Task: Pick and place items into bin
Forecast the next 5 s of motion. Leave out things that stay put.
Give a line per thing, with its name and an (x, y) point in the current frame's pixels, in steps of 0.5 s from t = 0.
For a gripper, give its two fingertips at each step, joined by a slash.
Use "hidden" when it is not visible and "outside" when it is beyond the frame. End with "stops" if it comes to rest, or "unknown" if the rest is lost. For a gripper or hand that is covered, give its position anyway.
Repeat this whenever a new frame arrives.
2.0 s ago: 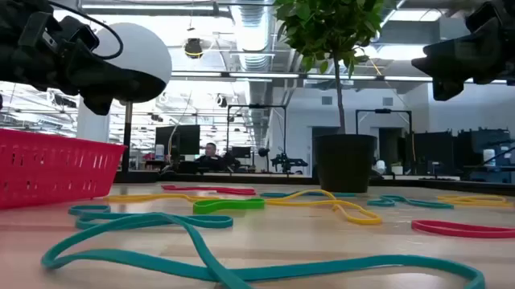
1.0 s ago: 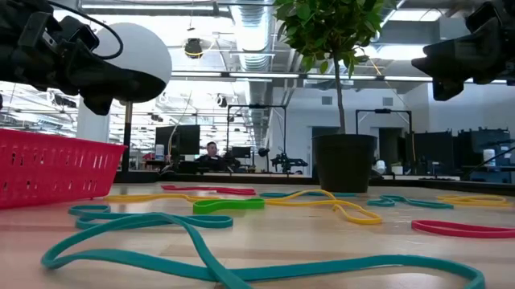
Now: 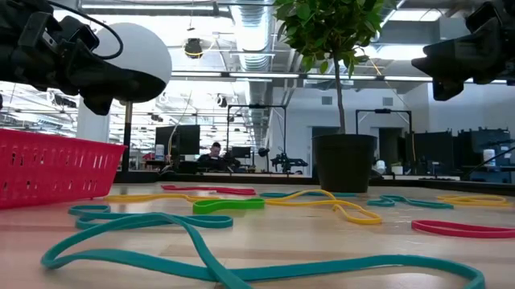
robot's left gripper: (137, 86)/(132, 79) (137, 83)/(132, 77) (135, 89)/(129, 85) (132, 92)/(126, 90) (135, 93)/(131, 92) (143, 43)/(143, 39) (144, 42)/(143, 36) (143, 77)/(143, 71) (139, 93)/(139, 88) (136, 102)/(135, 97) (134, 107)/(134, 104)
robot's right gripper: (422, 52)/(411, 62) (422, 52)/(411, 62) (422, 53)/(411, 62) (423, 26)/(412, 39) outside/(410, 4) outside/(381, 13) (368, 45)/(363, 58) (349, 119)/(350, 126) (338, 136)/(339, 144) (314, 157)/(318, 163) (304, 172)/(308, 172)

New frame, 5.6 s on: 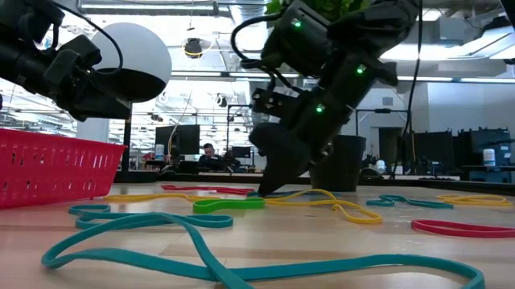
teal rubber band: (292, 194) (271, 193) (259, 193) (259, 193) (242, 182) (198, 156) (154, 130) (96, 92) (57, 72) (52, 107) (56, 156)
red rubber band: (233, 190) (233, 190) (233, 190) (233, 190) (230, 190) (225, 188) (219, 187) (225, 191) stops
robot's right gripper: (264, 205)/(270, 201) (228, 162)/(228, 162) (201, 87)/(201, 88) (243, 180)/(252, 176) (244, 196)/(256, 192) (235, 204)/(241, 202) (146, 114)/(146, 114) outside outside (44, 29)/(45, 29) (52, 52)/(65, 62)

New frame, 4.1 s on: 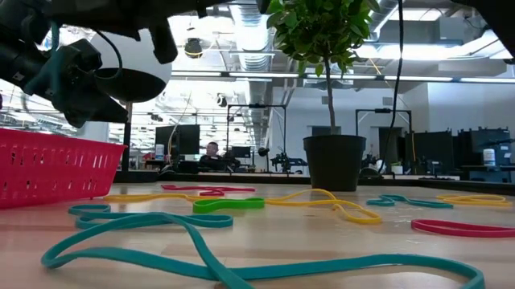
teal rubber band: (49, 67) (53, 117) (56, 166) (58, 189) stops
red rubber band: (196, 188) (196, 188) (196, 188) (196, 188) (196, 188) (196, 188) (196, 188) (196, 188) (175, 162) (131, 112) (50, 88)
robot's left gripper: (127, 120)/(127, 116) (127, 121)/(127, 116) (127, 121)/(127, 116) (129, 117)/(129, 112) (140, 102)/(140, 96) (164, 120)/(165, 118) (179, 163)/(181, 163) (180, 191)/(182, 192) (177, 179)/(177, 179) (130, 48)/(130, 48) (43, 25)/(43, 25)
robot's right gripper: (44, 8)/(45, 8) (52, 44)/(55, 47) (54, 41)/(67, 52) outside (355, 46)/(359, 47) (370, 52)/(373, 54) (388, 47)/(385, 54) (371, 43)/(369, 50) (352, 59)/(353, 64) (349, 63)/(351, 69) (349, 63)/(351, 69)

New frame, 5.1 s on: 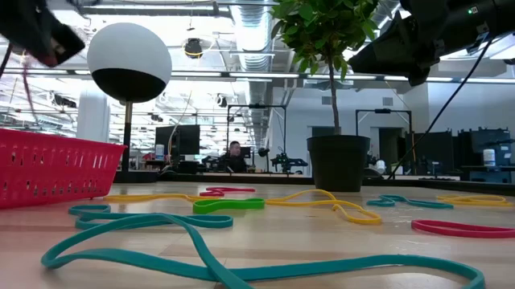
robot's left gripper: (50, 58)/(50, 58) (25, 123)/(20, 121) outside outside outside outside outside outside outside (57, 59)/(57, 59) (37, 110)/(37, 110)

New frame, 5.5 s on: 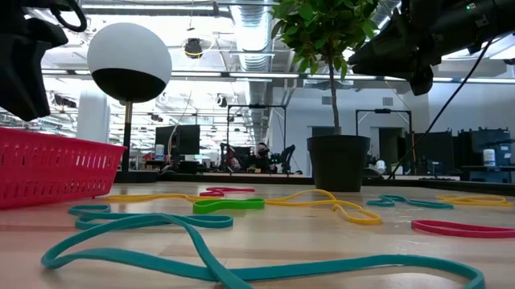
red rubber band: (225, 191) (225, 191) (225, 191) (225, 191) (225, 191) (224, 191) (224, 191) (201, 159) (141, 80) (88, 89) (47, 118)
robot's left gripper: (46, 116)/(34, 120) (93, 45)/(85, 47) (158, 25)/(153, 19) (194, 104)/(192, 102) (225, 151)/(225, 150) (233, 190)/(234, 191) (228, 188)/(230, 190) (224, 186)/(224, 186) (178, 33)/(178, 32) (95, 34)/(95, 34) (57, 106)/(57, 106)
robot's right gripper: (348, 62)/(351, 70) (348, 62)/(351, 70) (348, 62)/(351, 70) (348, 62)/(351, 70) (345, 62)/(348, 69) (335, 42)/(338, 48) (335, 43)/(338, 48) (332, 33)/(336, 38) stops

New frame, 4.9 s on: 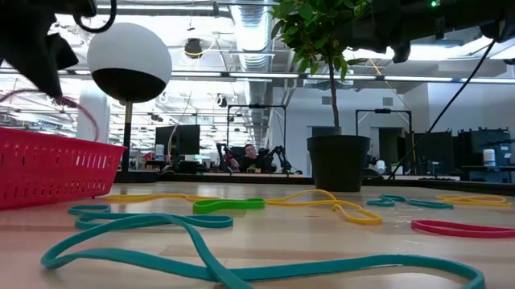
red rubber band: (47, 114) (50, 135) hidden hidden hidden hidden hidden hidden hidden hidden hidden
yellow rubber band: (474, 200) (474, 200) (474, 200) (474, 200) (474, 200) (474, 200) (474, 200) (474, 199) (474, 198) (422, 188) (383, 181)
robot's left gripper: (59, 95)/(59, 95) (53, 123)/(52, 123) (46, 126)/(40, 122) (58, 124)/(53, 120) (71, 121)/(64, 119) (81, 118)/(76, 116) (82, 117)/(77, 116) (82, 117)/(77, 115) (83, 117)/(78, 115) (83, 117)/(78, 115) (81, 127)/(76, 127)
robot's right gripper: (332, 36)/(336, 41) (332, 36)/(336, 41) (332, 36)/(336, 41) (330, 32)/(334, 38) (369, 61)/(372, 66) (465, 150)/(469, 148) (473, 185)/(475, 180) (467, 196)/(468, 191) (478, 206)/(479, 202) (422, 199)/(421, 199) (298, 100)/(298, 100)

